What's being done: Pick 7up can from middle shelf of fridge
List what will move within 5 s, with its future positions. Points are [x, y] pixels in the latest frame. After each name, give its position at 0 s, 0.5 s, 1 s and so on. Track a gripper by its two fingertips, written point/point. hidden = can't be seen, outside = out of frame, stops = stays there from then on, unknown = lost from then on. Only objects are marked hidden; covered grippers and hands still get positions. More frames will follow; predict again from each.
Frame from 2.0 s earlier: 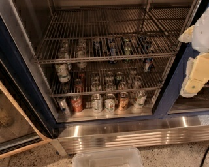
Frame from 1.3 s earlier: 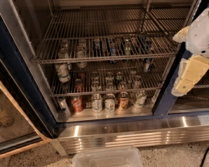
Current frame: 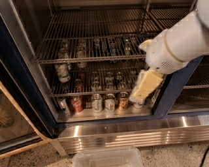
gripper with yellow fingers: [131, 100]/[139, 47] [120, 101]/[130, 50] [109, 102]/[122, 52] [97, 102]/[113, 56] [85, 101]/[105, 61] [82, 102]/[103, 63] [74, 106]/[97, 67] [68, 103]/[92, 66] [67, 99]/[92, 66] [65, 96]/[92, 66] [63, 92]/[91, 66]

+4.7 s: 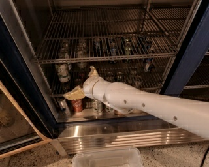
gripper with yellow fingers: [64, 96]/[91, 67] [62, 90]/[92, 65] [61, 83]/[94, 62] [60, 79]/[95, 60] [61, 75]/[88, 60] [61, 71]/[82, 61] [57, 72]/[83, 61] [57, 75]/[82, 62] [55, 76]/[78, 64] [54, 76]/[76, 65] [54, 75]/[74, 64]

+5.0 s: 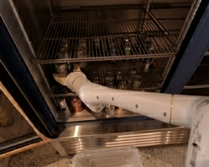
white and green 7up can: [62, 71] [62, 71] [62, 71] [62, 71] [62, 71] [63, 71] [64, 71] [66, 76] [65, 79] [65, 83] [61, 90]
gripper with yellow fingers: [54, 75]/[74, 64] [54, 73]/[73, 63] [54, 72]/[73, 62] [54, 71]/[71, 62] [54, 70]/[68, 64] [55, 70]/[68, 64] [56, 71]/[70, 64] [57, 76]/[72, 69] [56, 80]/[71, 71] [55, 84]/[72, 75] [50, 91]/[69, 81]

